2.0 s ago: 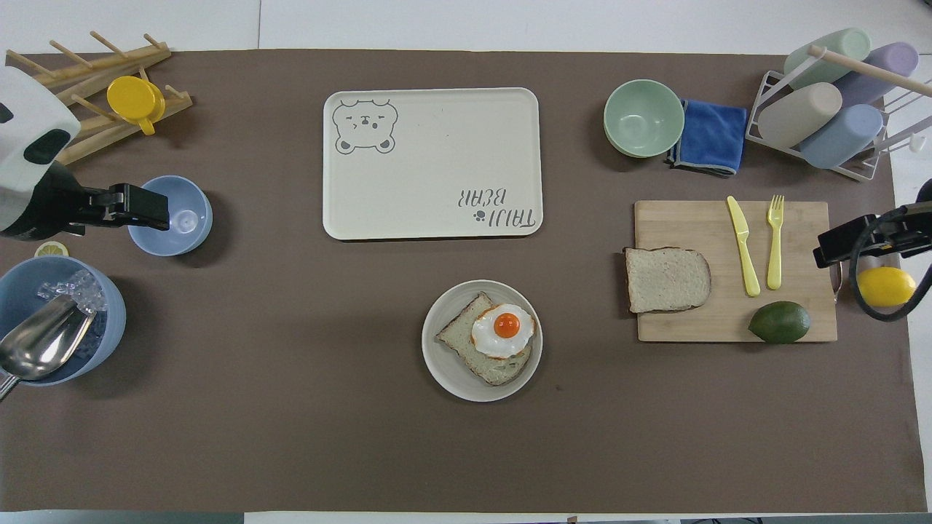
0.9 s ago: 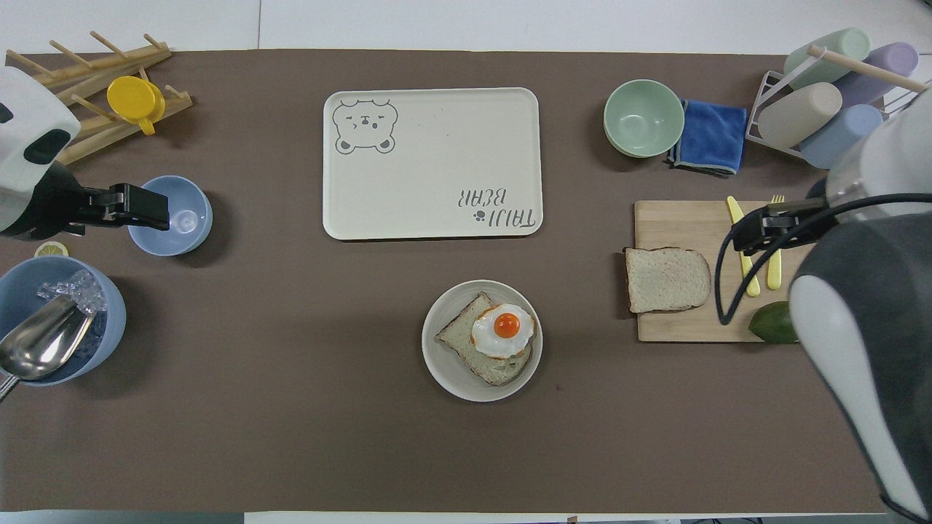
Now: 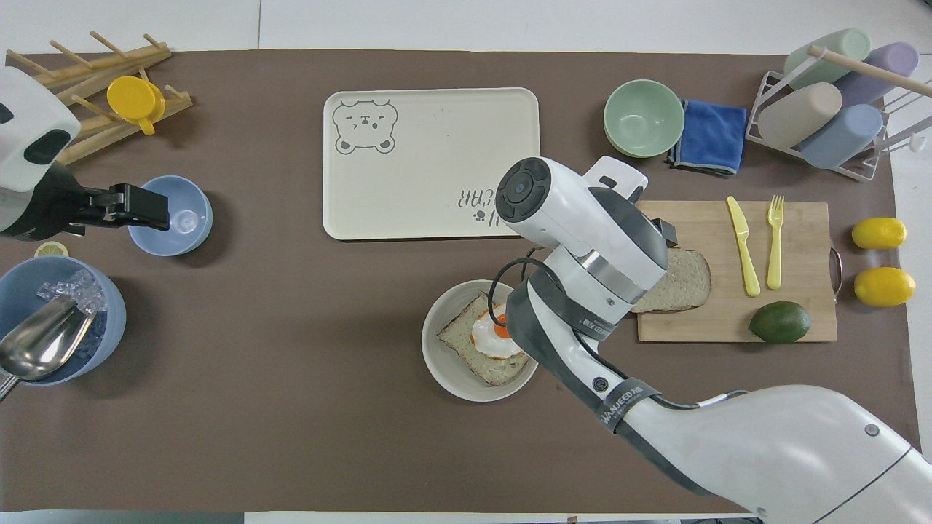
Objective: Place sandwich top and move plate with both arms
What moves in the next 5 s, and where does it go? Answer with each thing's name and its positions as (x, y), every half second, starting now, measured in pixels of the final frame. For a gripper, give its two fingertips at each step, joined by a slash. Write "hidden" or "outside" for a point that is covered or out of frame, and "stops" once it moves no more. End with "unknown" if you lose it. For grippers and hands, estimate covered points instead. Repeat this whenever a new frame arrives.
plain bread slice: (667, 279) (667, 279) (667, 279) (667, 279) (663, 275) (628, 277) (536, 313) (510, 323) (496, 323) stops
robot's right gripper: (659, 247)/(603, 258) (650, 267)/(599, 278) (651, 279)/(609, 288) (657, 283)/(617, 293) (652, 288)/(634, 293) (630, 276)/(622, 278) (539, 321)/(534, 323) (488, 339)/(483, 340) (478, 342)/(471, 343) (508, 318)/(458, 322) (573, 266)/(510, 258)

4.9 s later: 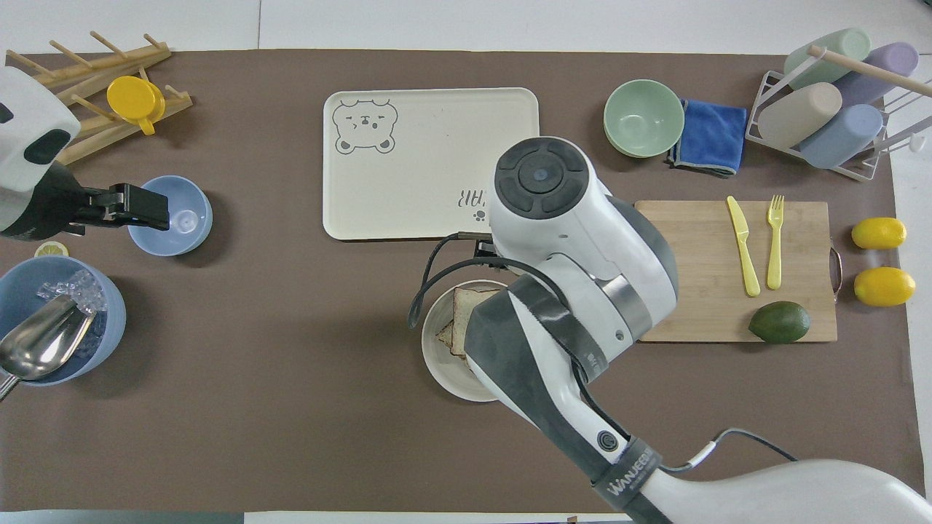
plain bread slice: (495, 323) (495, 323) (495, 323) (495, 323) (495, 323) (495, 323) (495, 323) (495, 323) (494, 322) (490, 319) (483, 303)
round white plate: (482, 341) (482, 341) (482, 341) (482, 341) (482, 341) (482, 341) (482, 341) (482, 341) (480, 341) (478, 337) (470, 324)
bread slice with fried egg: (485, 339) (485, 339) (485, 339) (485, 339) (485, 339) (485, 339) (485, 339) (485, 339) (484, 339) (482, 336) (475, 322)
robot's left gripper: (160, 219)/(80, 225) (161, 219)/(81, 224) (172, 221)/(92, 225) (310, 243)/(246, 251) (404, 277)/(351, 281) (426, 312)/(376, 314) (431, 327)/(386, 328) (435, 332)/(402, 334) (426, 333)/(414, 334) (422, 333)/(421, 334) (414, 325)/(412, 325)
robot's right gripper: (560, 273)/(499, 266) (665, 232)/(599, 224) (787, 231)/(715, 227) (842, 251)/(767, 250) (862, 257)/(787, 252) (903, 258)/(826, 249) stops

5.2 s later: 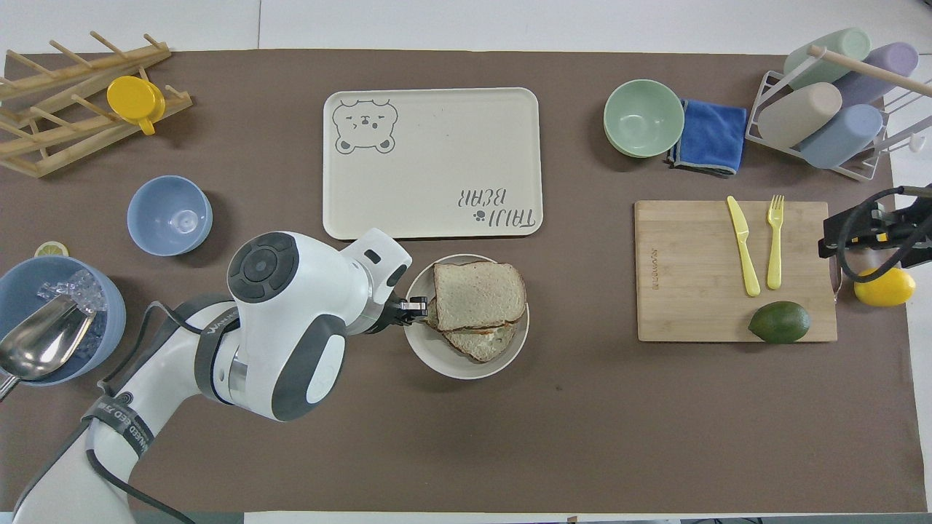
plain bread slice: (479, 294) (462, 237) (436, 166) (436, 134) stops
round white plate: (466, 316) (451, 262) (429, 191) (431, 159) stops
bread slice with fried egg: (472, 314) (457, 258) (434, 186) (436, 155) stops
robot's left gripper: (407, 314)/(405, 314) (392, 267)/(390, 268) (366, 199)/(364, 199) (373, 163)/(371, 163) (378, 165)/(376, 165) (385, 161)/(365, 168) (372, 142)/(326, 155) (294, 127)/(240, 141) (240, 144)/(176, 155) (169, 203)/(90, 215) (165, 237)/(85, 248)

